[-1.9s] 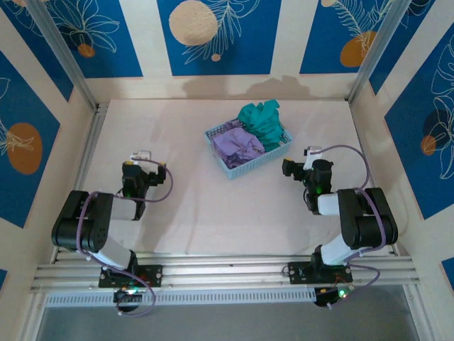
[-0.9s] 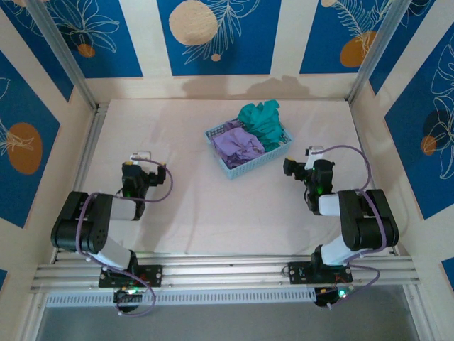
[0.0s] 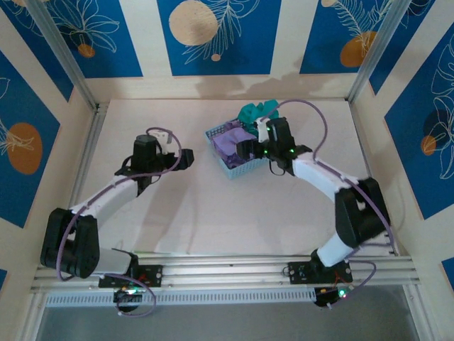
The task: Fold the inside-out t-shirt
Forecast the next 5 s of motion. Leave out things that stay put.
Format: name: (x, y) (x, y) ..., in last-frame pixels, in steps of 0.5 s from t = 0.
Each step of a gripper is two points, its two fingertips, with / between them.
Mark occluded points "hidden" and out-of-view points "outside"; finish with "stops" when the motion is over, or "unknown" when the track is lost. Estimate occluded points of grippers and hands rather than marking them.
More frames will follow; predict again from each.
purple t-shirt: (237, 146) (231, 127) (219, 108) (170, 165) (171, 184) stops
light blue plastic basket: (249, 146) (249, 145) (248, 145) (248, 145) (248, 145) (289, 131) (323, 118) (326, 114) (327, 112) (323, 114) (318, 125)
teal garment: (263, 124) (262, 127) (260, 129) (260, 127) (260, 127) (300, 117) (332, 109) (331, 106) (331, 104) (330, 103) (324, 111)
robot's left gripper: (169, 154)/(190, 153) (169, 159)/(190, 159) (155, 153)/(178, 149) (95, 166)/(118, 149) (126, 167)/(147, 155) (135, 164)/(156, 154) (146, 166)/(167, 158) (149, 171)/(171, 164) (155, 177)/(170, 173) (158, 176)/(173, 173) (162, 177)/(176, 174)
robot's right gripper: (240, 146)/(261, 141) (229, 139)/(230, 139) (219, 68)/(220, 68) (166, 125)/(173, 121) (211, 154)/(226, 149) (224, 152)/(226, 151) (292, 116)/(294, 116) (279, 113)/(296, 109) (271, 111)/(290, 106) (290, 125)/(294, 124) (297, 146)/(304, 141)

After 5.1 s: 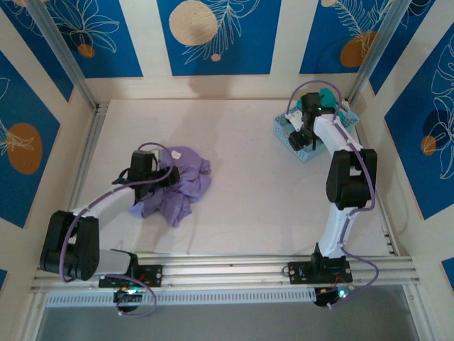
purple t-shirt: (171, 184) (171, 184) (171, 184) (171, 184) (171, 184) (171, 184) (171, 184) (171, 184) (172, 184) (174, 184) (184, 178)
light blue plastic basket: (316, 127) (316, 127) (322, 121) (330, 117) (334, 117) (338, 118) stops
teal garment: (322, 113) (321, 113) (324, 111) (327, 107) (328, 107) (330, 108) stops
robot's left gripper: (162, 177)/(177, 173) (162, 174)/(176, 171) (161, 174)/(176, 171) (162, 174)/(177, 171) (162, 176)/(177, 173) (163, 176)/(178, 173) (163, 176)/(178, 173) (163, 176)/(169, 174) (170, 163)/(170, 163) stops
robot's right gripper: (296, 145)/(307, 138) (277, 107)/(294, 111) (291, 117)/(294, 118) (305, 122)/(307, 122) (313, 124)/(315, 124) (318, 126)/(322, 125) (315, 122)/(334, 122) (263, 98)/(283, 93) (210, 172)/(222, 165) (200, 166)/(210, 164) (212, 158)/(212, 158)

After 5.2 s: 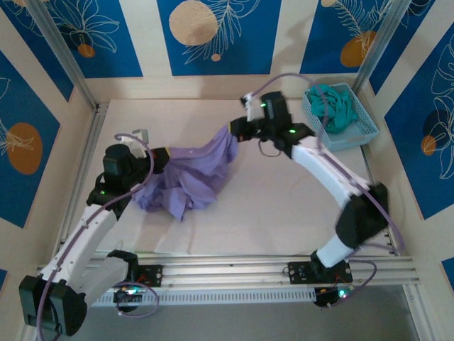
purple t-shirt: (189, 175) (199, 171) (207, 166) (211, 161) (218, 152) (235, 124) (238, 105) (197, 131) (206, 162) stops
robot's left gripper: (168, 149)/(168, 149) (163, 111)/(163, 111) (154, 144)/(175, 144) (183, 182)/(188, 182) (143, 101)/(143, 101) (144, 84)/(144, 84) (149, 29)/(149, 29) (113, 80)/(124, 77) (145, 166)/(163, 160) (193, 200)/(208, 202) (209, 194)/(210, 194)
robot's right gripper: (228, 127)/(228, 127) (261, 98)/(261, 98) (226, 131)/(226, 131) (238, 128)/(238, 128) (307, 77)/(307, 77) (327, 72)/(327, 72) (342, 31)/(342, 31) (209, 160)/(211, 158) (233, 168)/(248, 166) (255, 169)/(268, 171) (257, 168)/(271, 170)

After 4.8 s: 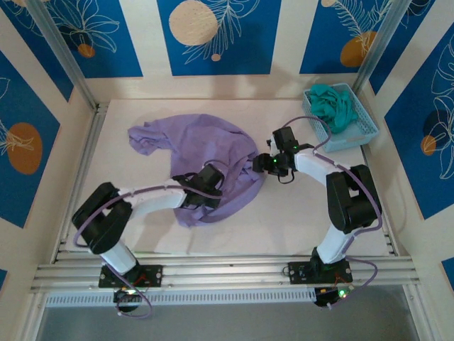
purple t-shirt: (206, 162) (208, 158) (210, 154) (210, 154) (208, 159) (206, 165) (219, 153) (229, 142) (227, 140) (221, 143) (216, 146)
robot's left gripper: (206, 194)/(216, 197) (206, 182)/(206, 182) (185, 163)/(185, 163) (156, 193)/(156, 193) (153, 199)/(153, 199) (154, 197)/(154, 197) (133, 116)/(133, 116) (134, 73)/(134, 73) outside (146, 133)/(146, 133) (159, 195)/(161, 195)
robot's right gripper: (256, 168)/(269, 170) (255, 171)/(262, 173) (280, 139)/(280, 139) (252, 184)/(262, 181) (258, 184)/(271, 186) (259, 183)/(259, 183) (327, 92)/(327, 92) (327, 69)/(327, 69) outside (283, 81)/(283, 81) (290, 165)/(290, 165)

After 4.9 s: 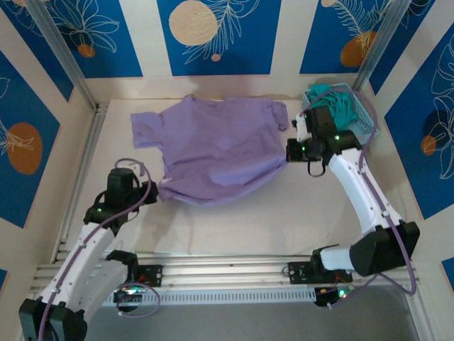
purple t-shirt: (216, 145) (216, 150) (216, 153) (216, 153) (213, 154) (212, 155) (213, 158) (214, 161) (218, 161) (217, 157) (211, 157)
robot's left gripper: (155, 187)/(155, 187) (172, 187)/(188, 191) (227, 180)/(239, 192) (240, 187)/(240, 187) (231, 168)/(231, 168) (229, 155)/(229, 155) (233, 150)/(233, 150) (230, 144)/(230, 144) (231, 146)/(231, 146) (233, 141)/(233, 141) (233, 123)/(233, 123)
robot's right gripper: (290, 152)/(290, 152) (293, 170)/(293, 170) (294, 167)/(294, 167) (292, 166)/(297, 168) (242, 194)/(255, 184) (224, 200)/(233, 186) (218, 176)/(229, 164) (213, 189)/(222, 174) (210, 176)/(217, 163) (217, 160)/(229, 147) (218, 163)/(230, 150)

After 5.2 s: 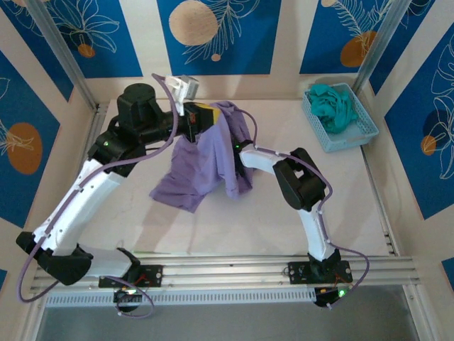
purple t-shirt: (208, 158) (213, 167) (219, 177) (220, 177) (219, 171) (219, 176) (220, 180) (222, 180) (225, 179) stops
robot's left gripper: (218, 111)/(218, 111) (153, 119)/(153, 119) (158, 146)/(158, 146) (175, 160)/(191, 161) (214, 155)/(215, 155) (175, 150)/(181, 149) (197, 171)/(215, 171) (214, 174)/(214, 174) (198, 197)/(202, 198) (204, 173)/(216, 179) (221, 175)/(229, 181)
robot's right gripper: (224, 162)/(227, 160) (235, 165)/(235, 165) (231, 162)/(231, 162) (236, 161)/(236, 161) (235, 156)/(235, 156) (245, 141)/(245, 141) (240, 160)/(240, 160) (248, 126)/(248, 126) (255, 142)/(255, 142) (256, 156)/(256, 156) (258, 156)/(258, 156)

